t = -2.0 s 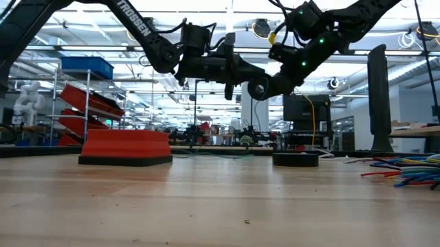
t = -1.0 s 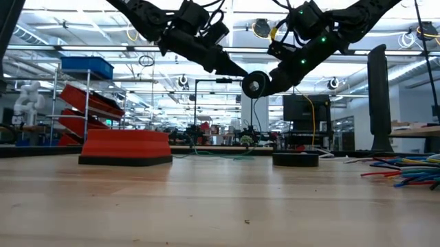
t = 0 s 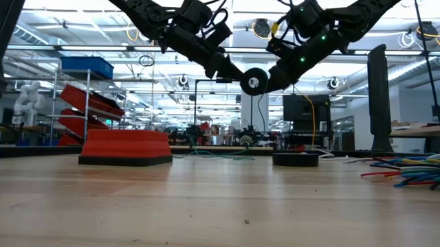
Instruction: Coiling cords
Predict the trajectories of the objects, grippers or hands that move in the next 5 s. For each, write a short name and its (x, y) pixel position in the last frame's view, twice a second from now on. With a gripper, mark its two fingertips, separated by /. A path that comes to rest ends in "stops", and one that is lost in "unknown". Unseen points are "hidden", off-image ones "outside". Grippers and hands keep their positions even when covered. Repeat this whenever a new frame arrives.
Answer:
black spool: (254, 82) (248, 79) (239, 71) (234, 61) (229, 51) (225, 42) (222, 34) (219, 27) (218, 20) (219, 14) (221, 8)
green cord: (230, 139) (228, 137) (225, 134) (221, 131) (217, 127) (215, 125) (213, 123) (212, 121) (211, 119) (211, 116) (210, 114)
robot's left gripper: (246, 78)/(246, 78) (239, 77)/(239, 77) (228, 65)/(228, 65) (228, 63)/(228, 63) (220, 56)/(220, 56) (209, 36)/(209, 36) (200, 30)/(200, 30) (203, 26)/(203, 26) (203, 19)/(203, 19) (207, 11)/(207, 11) (207, 9)/(207, 9)
robot's right gripper: (260, 92)/(260, 92) (260, 92)/(261, 91) (269, 88)/(271, 86) (269, 88)/(271, 86) (268, 87)/(270, 85) (268, 88)/(270, 86) (268, 88)/(270, 86) (259, 77)/(260, 79) (262, 36)/(254, 44) (239, 46)/(232, 54) (232, 50)/(224, 58)

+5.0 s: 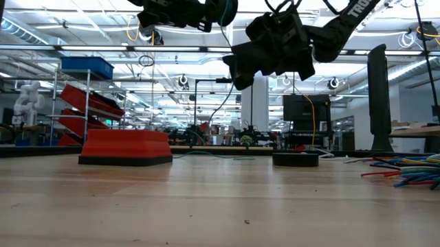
black spool: (221, 8) (221, 4) (217, 1) (223, 27) (221, 48) (220, 70) (222, 82) (220, 78) (221, 78) (226, 75) (230, 59)
green cord: (210, 114) (210, 113) (206, 108) (207, 113) (207, 116) (208, 120) (212, 123) (216, 123) (218, 122) (217, 120) (218, 115)
robot's left gripper: (207, 9)/(207, 9) (207, 4)/(207, 4) outside (207, 19)/(207, 19) (207, 41)/(207, 41) (208, 60)/(208, 60) (213, 73)/(213, 73) (211, 68)/(211, 68) (212, 71)/(212, 71) (217, 67)/(217, 67) (222, 62)/(222, 62)
robot's right gripper: (232, 50)/(224, 58) (228, 55)/(228, 55) (217, 52)/(217, 52) (214, 69)/(214, 69) (213, 67)/(213, 67) (218, 60)/(218, 60) (228, 72)/(228, 72) (231, 76)/(231, 76) (237, 66)/(237, 66) (243, 70)/(243, 70) (252, 78)/(252, 78)

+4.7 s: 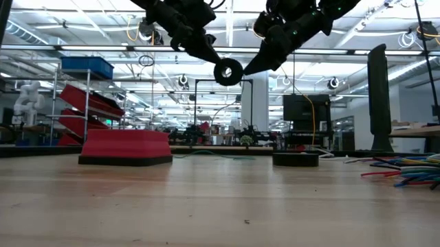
black spool: (228, 72) (231, 50) (235, 32) (237, 24) (235, 24) (236, 28) (238, 28) (239, 29) (240, 31) (236, 46) (228, 42)
green cord: (216, 119) (219, 112) (221, 106) (223, 104) (227, 104) (227, 105) (226, 105) (227, 106) (227, 108) (227, 113) (224, 112)
robot's left gripper: (220, 64)/(220, 64) (222, 54)/(222, 54) (224, 24)/(224, 24) (225, 17)/(225, 17) (224, 19)/(224, 19) (226, 29)/(226, 29) (233, 27)/(232, 27) (237, 22)/(236, 21) (239, 25)/(239, 25) (228, 38)/(228, 38) (217, 34)/(217, 34)
robot's right gripper: (244, 72)/(244, 73) (258, 70)/(258, 71) (251, 58)/(251, 58) (245, 48)/(245, 48) (240, 33)/(240, 33) (240, 33)/(239, 33) (239, 33)/(239, 33) (237, 30)/(237, 30) (237, 34)/(237, 34) (246, 45)/(245, 45) (264, 53)/(262, 56)

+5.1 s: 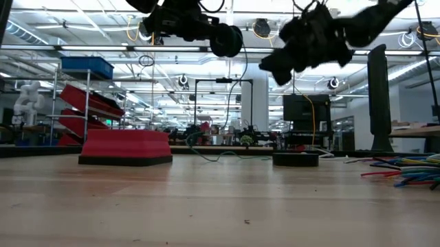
black spool: (226, 40) (228, 29) (229, 20) (230, 18) (225, 9) (224, 19) (226, 42) (227, 60) (228, 72) (234, 76) (239, 71)
green cord: (223, 111) (224, 106) (225, 102) (225, 101) (222, 98) (219, 102) (222, 102) (225, 103) (230, 106) (243, 106) (253, 102)
robot's left gripper: (216, 32)/(216, 32) (217, 20)/(217, 20) (217, 14)/(217, 14) (218, 12)/(218, 12) (214, 5)/(214, 5) (213, 7)/(213, 7) (215, 27)/(215, 27) (219, 45)/(219, 45) (222, 61)/(222, 61) (228, 66)/(228, 66) (234, 62)/(234, 62)
robot's right gripper: (263, 60)/(260, 63) (244, 76)/(241, 79) (237, 72)/(233, 75) (235, 69)/(231, 71) (233, 72)/(233, 72) (217, 85)/(217, 85) (219, 78)/(219, 78) (218, 67)/(218, 67) (232, 66)/(232, 66) (247, 73)/(247, 73) (248, 68)/(248, 68)

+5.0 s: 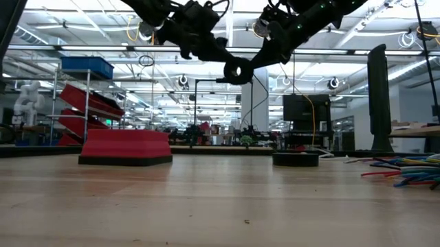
black spool: (239, 71) (236, 36) (232, 25) (227, 14) (222, 3) (222, 2) (223, 2) (222, 0) (230, 13) (239, 30) (236, 59)
green cord: (253, 102) (260, 92) (259, 86) (259, 80) (258, 74) (259, 74) (259, 73) (260, 70) (255, 75) (249, 84) (254, 95)
robot's left gripper: (234, 62)/(234, 62) (229, 29)/(229, 29) (218, 9)/(218, 9) outside outside outside outside outside outside (227, 18)/(227, 18) (229, 52)/(229, 52)
robot's right gripper: (248, 68)/(248, 68) (250, 64)/(250, 65) (256, 73)/(255, 75) (269, 49)/(267, 52) (267, 47)/(266, 49) (259, 53)/(256, 55) (258, 49)/(254, 52) (256, 51)/(256, 51) (231, 59)/(231, 59) (229, 57)/(229, 57) (230, 64)/(230, 64)

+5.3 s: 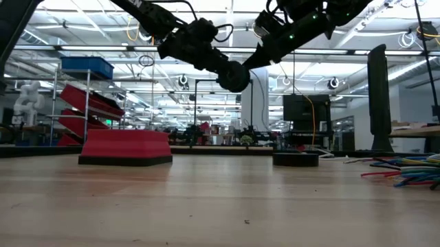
black spool: (234, 76) (237, 76) (236, 71) (236, 72) (236, 73) (235, 45) (223, 18) (220, 9) (220, 7) stops
green cord: (256, 102) (261, 101) (266, 97) (265, 96) (264, 95) (260, 83) (251, 63) (241, 53) (234, 54) (227, 56) (224, 56)
robot's left gripper: (228, 64)/(228, 64) (233, 65)/(233, 65) (230, 59)/(230, 59) (232, 54)/(232, 54) (232, 62)/(232, 62) (230, 36)/(230, 36) (212, 8)/(212, 8) outside outside stops
robot's right gripper: (239, 69)/(239, 69) (245, 73)/(245, 73) (251, 68)/(251, 68) (248, 55)/(248, 55) (248, 54)/(248, 54) (245, 53)/(245, 53) (245, 50)/(245, 50) (244, 39)/(244, 39) (233, 42)/(227, 47) (226, 45)/(220, 49) (218, 41)/(213, 45)

